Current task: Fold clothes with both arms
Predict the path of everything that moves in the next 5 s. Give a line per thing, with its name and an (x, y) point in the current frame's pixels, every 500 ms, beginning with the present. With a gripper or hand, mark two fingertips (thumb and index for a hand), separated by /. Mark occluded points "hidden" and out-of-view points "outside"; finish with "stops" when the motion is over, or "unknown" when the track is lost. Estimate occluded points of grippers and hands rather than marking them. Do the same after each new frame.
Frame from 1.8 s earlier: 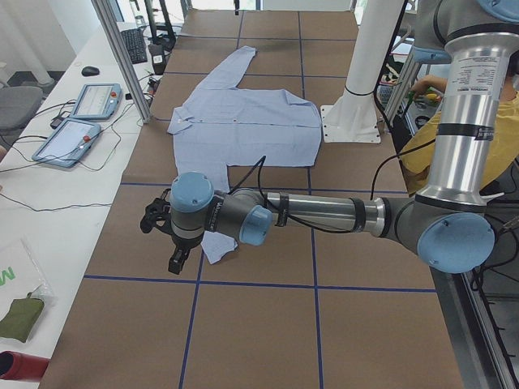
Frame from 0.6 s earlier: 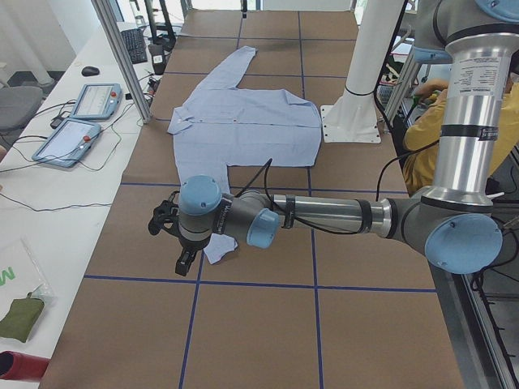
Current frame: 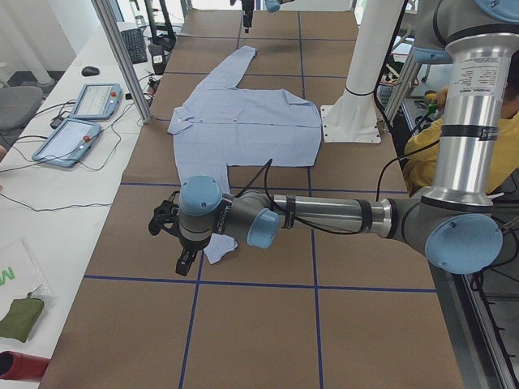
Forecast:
human hand: (431, 103)/(427, 99) outside outside outside outside outside outside outside outside (432, 113)/(435, 107) outside
robot's left gripper: (186, 269)/(200, 242) (186, 268)/(199, 241) (186, 268)/(199, 241) (186, 268)/(199, 241) (186, 268)/(199, 241) (185, 268)/(199, 240) (185, 267)/(199, 240) (185, 267)/(199, 240) (185, 267)/(199, 240) (183, 259)/(198, 232) (183, 255)/(198, 229)
robot's right gripper: (248, 34)/(251, 28) (248, 41)/(254, 36) (247, 47)/(255, 43) (251, 50)/(259, 46) (253, 51)/(260, 48) (255, 52)/(257, 51) (254, 50)/(254, 50) (239, 53)/(239, 53) (225, 75)/(225, 75) (217, 101)/(217, 101) (218, 113)/(218, 113)

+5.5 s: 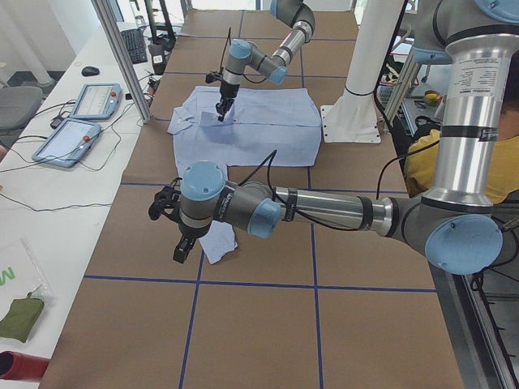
light blue shirt: (235, 141) (235, 141) (235, 141) (235, 141) (235, 141) (235, 141) (235, 140) (235, 140) (236, 138) (238, 133) (242, 129)
robot's left gripper: (183, 257)/(198, 230) (183, 256)/(198, 230) (188, 239)/(203, 215) (203, 224)/(208, 200) (223, 246)/(224, 223) (231, 252)/(230, 235) (231, 255)/(230, 240) (231, 250)/(231, 248) (221, 220)/(221, 220) (203, 143)/(203, 143) (221, 95)/(221, 95)
robot's right gripper: (221, 121)/(221, 121) (218, 126)/(222, 123) (215, 118)/(226, 112) (221, 89)/(231, 85) (233, 71)/(242, 67) (237, 65)/(245, 61) (236, 64)/(245, 61) (235, 64)/(244, 60) (233, 60)/(242, 57) (232, 51)/(240, 47) (234, 39)/(240, 33)

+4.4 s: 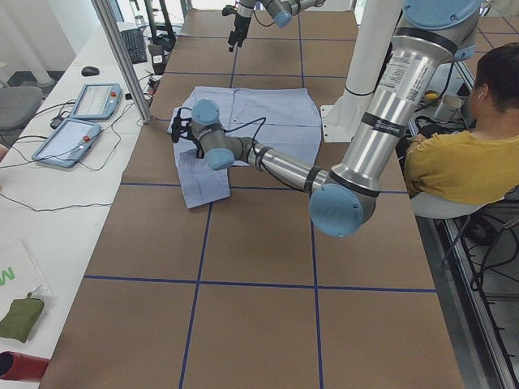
robot's left gripper: (201, 152)/(201, 152) (220, 99)/(220, 98) (225, 80)/(225, 80) (232, 86)/(230, 79) (241, 89)/(238, 71) (249, 103)/(249, 84) (248, 118)/(249, 99) (249, 123)/(249, 104) stops
robot's right gripper: (231, 52)/(240, 48) (234, 40)/(240, 34) (235, 35)/(240, 29) (235, 35)/(241, 28) (238, 40)/(245, 35) (261, 69)/(269, 65) (294, 84)/(301, 80) (302, 90)/(310, 87) (302, 91)/(310, 88) (302, 91)/(309, 89) (305, 90)/(305, 90)

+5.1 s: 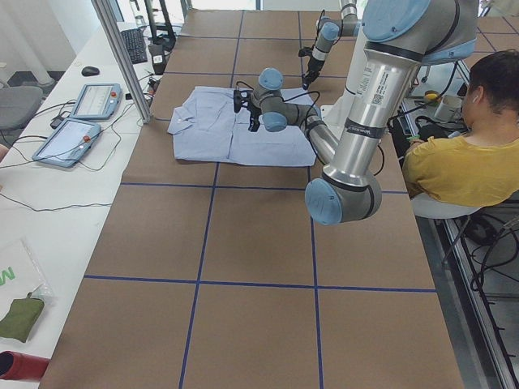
light blue shirt: (244, 126) (244, 126) (244, 126) (244, 126) (244, 126) (244, 126) (244, 126) (244, 126) (243, 125) (238, 122) (232, 120)
robot's left gripper: (251, 130)/(250, 112) (278, 144)/(274, 127) (296, 152)/(291, 136) (305, 163)/(300, 149) (308, 167)/(302, 153) (311, 172)/(304, 158) (313, 169)/(308, 159) (311, 162)/(310, 161) (312, 155)/(312, 155) (306, 131)/(306, 131) (271, 115)/(271, 115)
robot's right gripper: (305, 90)/(305, 90) (302, 87)/(302, 87) (301, 86)/(301, 86) (301, 86)/(301, 86) (301, 87)/(301, 87) (301, 87)/(301, 87) (301, 87)/(301, 87) (301, 87)/(301, 87) (300, 87)/(300, 86) (293, 71)/(294, 71) (272, 56)/(272, 56)

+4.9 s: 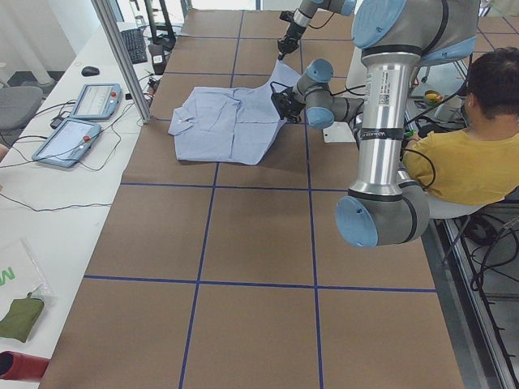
light blue shirt: (234, 120) (226, 120) (218, 120) (214, 121) stops
robot's left gripper: (281, 118)/(281, 118) (249, 113)/(249, 113) (226, 115)/(226, 115) (210, 121)/(210, 121) (198, 131)/(198, 130) (187, 137)/(187, 137) (172, 145)/(172, 145) (169, 155)/(164, 142) (170, 149)/(163, 131) (178, 148)/(172, 128) (180, 145)/(174, 125)
robot's right gripper: (279, 60)/(279, 60) (253, 53)/(253, 53) (233, 51)/(233, 51) (220, 54)/(220, 54) (211, 67)/(211, 67) (207, 74)/(208, 74) (201, 79)/(201, 79) (192, 77)/(201, 78) (193, 70)/(208, 72) (220, 74)/(234, 76) (233, 83)/(246, 84)

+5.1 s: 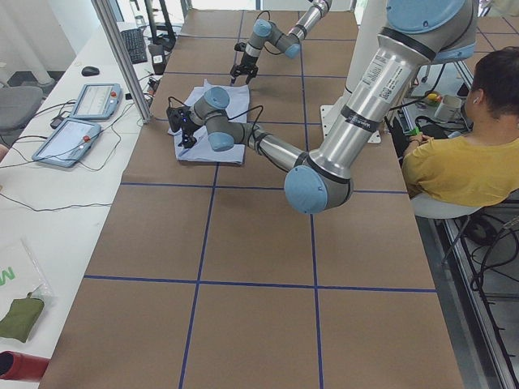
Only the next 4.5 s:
light blue shirt: (212, 124) (212, 124) (213, 123) (219, 122) (243, 117) (267, 112) stops
robot's left gripper: (180, 145)/(174, 125) (180, 145)/(174, 125) (180, 145)/(174, 125) (180, 145)/(174, 125) (199, 139)/(192, 120) (243, 148)/(236, 131) (253, 154)/(247, 140) (254, 157)/(250, 146) (254, 155)/(252, 150) (247, 147)/(247, 147)
robot's right gripper: (234, 84)/(246, 84) (238, 87)/(250, 86) (242, 89)/(249, 89) (258, 89)/(258, 89) (300, 91)/(300, 91) (322, 94)/(322, 94) (321, 92)/(325, 90) (301, 83)/(314, 79) (283, 78)/(297, 76) (266, 84)/(280, 83)

